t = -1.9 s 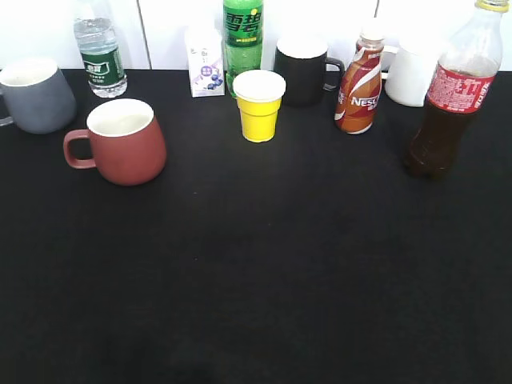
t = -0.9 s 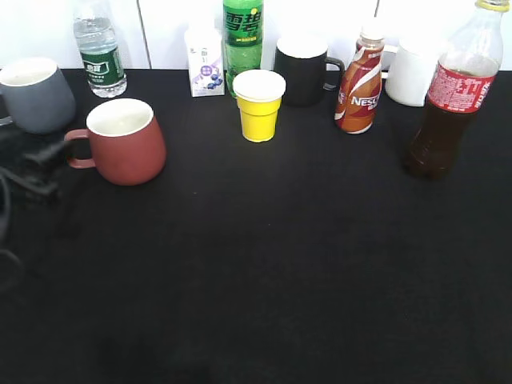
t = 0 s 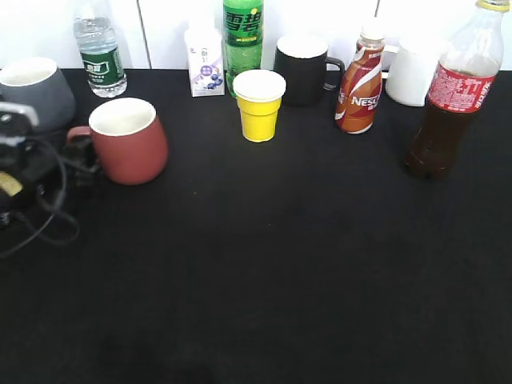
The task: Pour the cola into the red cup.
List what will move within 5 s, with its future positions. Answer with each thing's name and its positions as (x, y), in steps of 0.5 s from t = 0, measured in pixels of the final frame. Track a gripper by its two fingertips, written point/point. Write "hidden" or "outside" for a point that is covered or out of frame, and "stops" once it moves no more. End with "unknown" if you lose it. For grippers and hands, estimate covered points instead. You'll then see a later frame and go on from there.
red mug: (124, 141) (117, 115) (147, 124) (156, 125) (155, 123) (155, 123) (203, 124) (269, 125) (322, 130) (326, 143) (330, 152)
cola bottle with red label: (457, 92) (457, 92) (457, 92) (457, 92) (457, 92) (451, 87) (452, 65) (457, 36) (465, 7) (462, 14) (458, 23)
robot's left gripper: (67, 138)/(98, 142) (89, 113)/(93, 114) (130, 93)/(135, 95) (126, 89)/(130, 91) (126, 90)/(131, 93) (126, 91)/(131, 93) (127, 92)/(131, 94) (171, 97)/(175, 101) (289, 88)/(293, 92) (297, 101)/(301, 104) (300, 103)/(303, 107)
robot's right gripper: outside outside outside outside (465, 136)/outside (405, 125)/(443, 118) (406, 111)/(429, 107) (396, 67)/(419, 50) (424, 11)/outside (434, 6)/outside (436, 5)/outside

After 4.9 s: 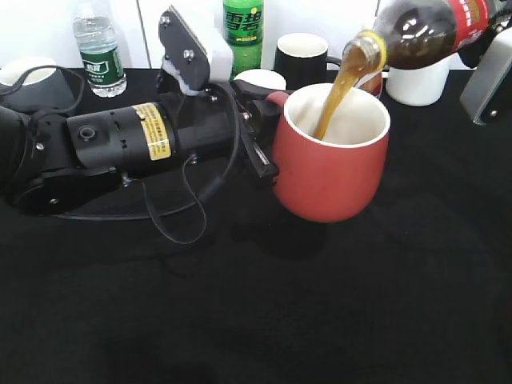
red mug: (330, 152) (330, 153) (330, 154) (262, 135) (195, 116) (144, 102) (154, 110) (161, 116) stops
cola bottle with red label: (458, 22) (458, 24) (458, 25) (466, 20) (475, 15) (482, 11) (482, 11) (485, 17) (482, 45) (467, 75) (468, 80)
robot's left gripper: (300, 103)/(303, 107) (300, 104)/(303, 108) (299, 105)/(303, 109) (277, 84)/(281, 87) (150, 74)/(154, 76) (111, 89)/(115, 90) (129, 101)/(134, 102) (107, 114)/(125, 118) (62, 89)/(84, 95) (67, 91)/(88, 98) (68, 92)/(89, 99)
robot's right gripper: (436, 6)/outside (437, 5)/outside (437, 3)/outside (429, 7)/outside (429, 25)/(455, 14) (449, 6)/(476, 1) (450, 6)/(476, 1) (450, 8)/(476, 4) (446, 71)/(473, 67) (428, 98)/(454, 93) (427, 114)/(470, 109)

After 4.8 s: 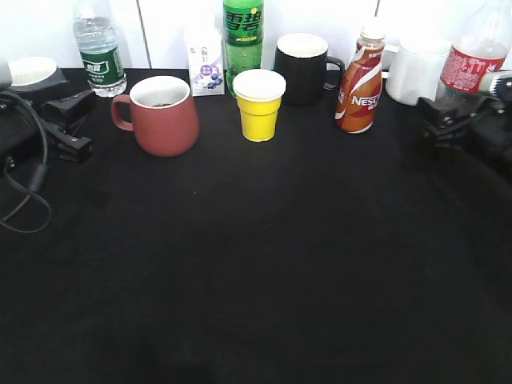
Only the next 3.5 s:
robot's left gripper: (67, 91)/(89, 98) (39, 85)/(62, 93) outside/(4, 175) outside stops
robot's right gripper: (425, 106)/(467, 101) (444, 138)/(489, 136) outside outside stops

